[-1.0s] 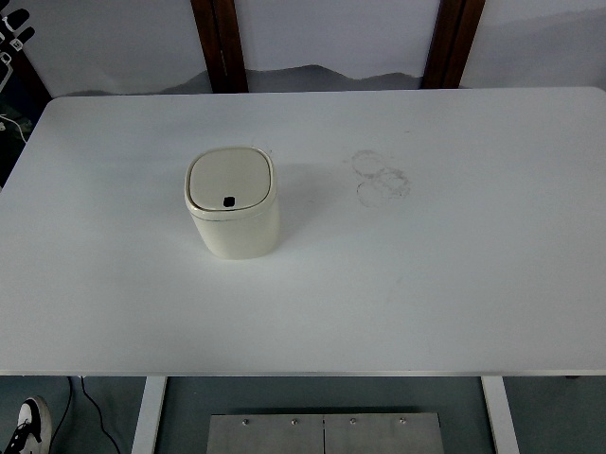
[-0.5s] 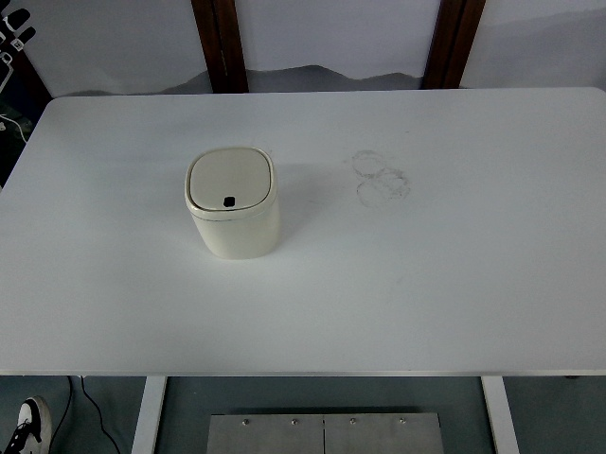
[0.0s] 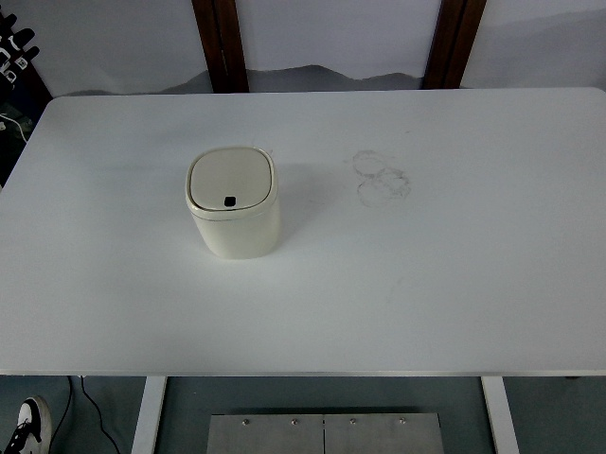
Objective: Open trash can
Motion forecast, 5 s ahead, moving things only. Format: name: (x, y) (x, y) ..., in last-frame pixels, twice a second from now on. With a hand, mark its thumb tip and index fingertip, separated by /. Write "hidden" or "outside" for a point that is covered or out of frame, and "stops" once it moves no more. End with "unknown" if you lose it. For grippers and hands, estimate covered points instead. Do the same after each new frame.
black and white robot hand: (32, 32)/(15, 17) (29, 25)/(11, 10) (89, 11)/(76, 3) (167, 66)/(161, 31) (212, 134)/(215, 80) (226, 183)/(241, 126) (237, 205)/(257, 148) (246, 208)/(265, 153) (230, 217)/(247, 165) (230, 219)/(246, 166) (234, 197)/(251, 143)

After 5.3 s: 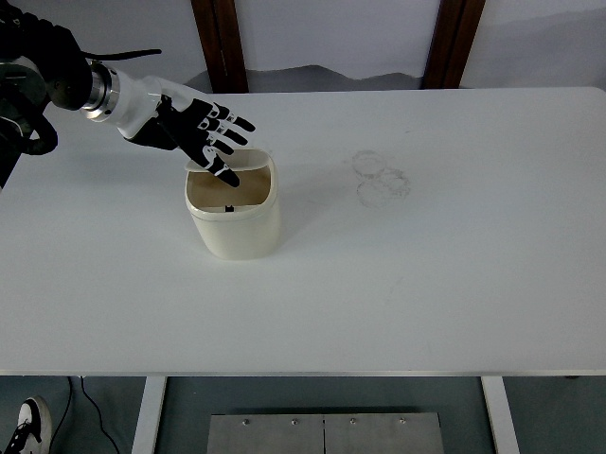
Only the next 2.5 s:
cream trash can lid: (227, 161) (224, 136) (224, 129) stops
black and white robot hand: (237, 184)/(254, 130) (220, 126)/(231, 68) (202, 49)/(209, 17) outside outside outside

